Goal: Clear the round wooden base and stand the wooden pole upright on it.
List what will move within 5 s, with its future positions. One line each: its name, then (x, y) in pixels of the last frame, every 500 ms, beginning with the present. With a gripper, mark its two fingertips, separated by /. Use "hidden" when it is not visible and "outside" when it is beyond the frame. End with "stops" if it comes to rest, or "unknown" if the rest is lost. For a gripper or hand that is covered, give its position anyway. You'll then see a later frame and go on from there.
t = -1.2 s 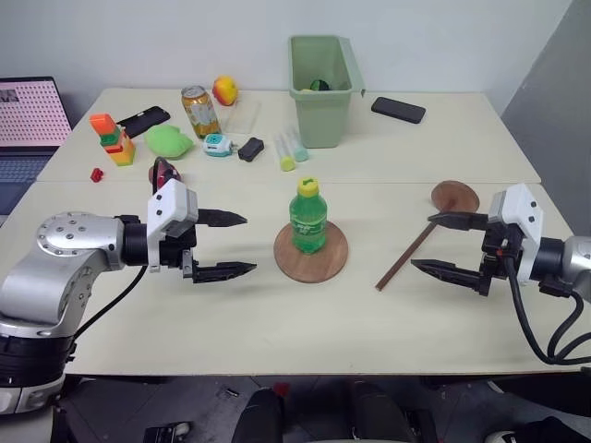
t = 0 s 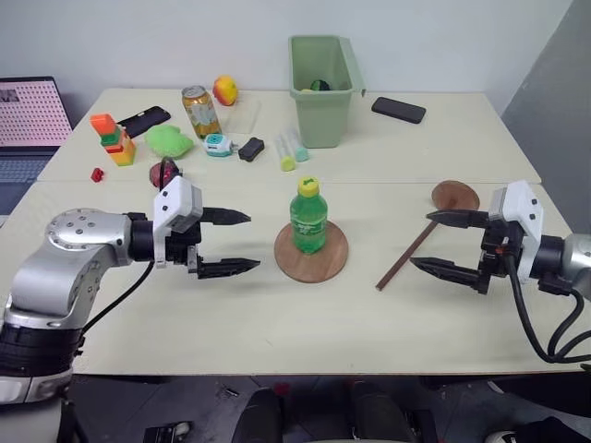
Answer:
green plastic bottle with yellow cap: (308, 218) (320, 213) (327, 213) (307, 195) (249, 166) (213, 169) (205, 172) (206, 172) (204, 172) (188, 174) (191, 174)
left gripper: (251, 219)/(261, 263) (297, 206)/(310, 244) (323, 201)/(339, 233) (312, 181)/(330, 207) (248, 155)/(273, 172) (201, 158)/(233, 167) (186, 166)/(222, 177) (196, 178)/(222, 206) (246, 187)/(248, 236) (302, 199)/(290, 249) (306, 205)/(292, 256)
right gripper: (425, 216)/(409, 259) (410, 210)/(393, 256) (407, 202)/(388, 249) (406, 197)/(385, 244) (400, 191)/(378, 236) (394, 184)/(370, 229) (396, 184)/(371, 228) (405, 193)/(380, 230) (418, 204)/(395, 231) (422, 205)/(405, 226) (416, 204)/(409, 224)

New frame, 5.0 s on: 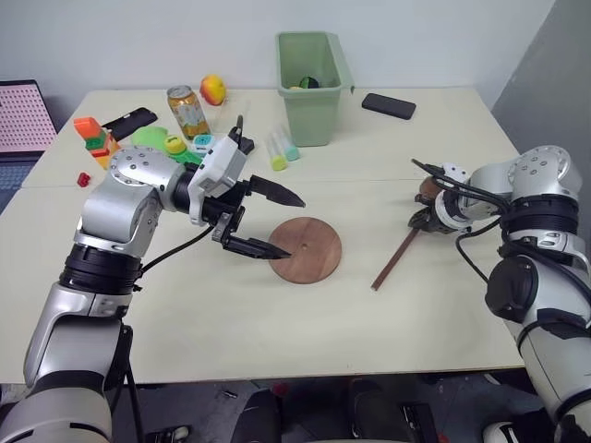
wooden pole with round top: (423, 221) (374, 192) (319, 151) (295, 151) (293, 169) (290, 171) (287, 172) (290, 176) (292, 175) (296, 172) (299, 172)
left gripper: (306, 205)/(292, 256) (292, 214)/(281, 262) (272, 226)/(265, 272) (264, 231)/(260, 276) (263, 233)/(262, 278) (264, 235)/(264, 278) (265, 236)/(266, 280) (265, 237)/(266, 281) (266, 237)/(267, 280) (265, 237)/(266, 279) (261, 237)/(262, 279)
right gripper: (416, 204)/(409, 224) (370, 188)/(363, 201) (311, 163)/(304, 172) (288, 166)/(281, 175) (287, 182)/(280, 191) (285, 185)/(278, 193) (285, 185)/(277, 194) (288, 187)/(280, 197) (296, 198)/(285, 212) (329, 217)/(310, 243) (359, 221)/(339, 257)

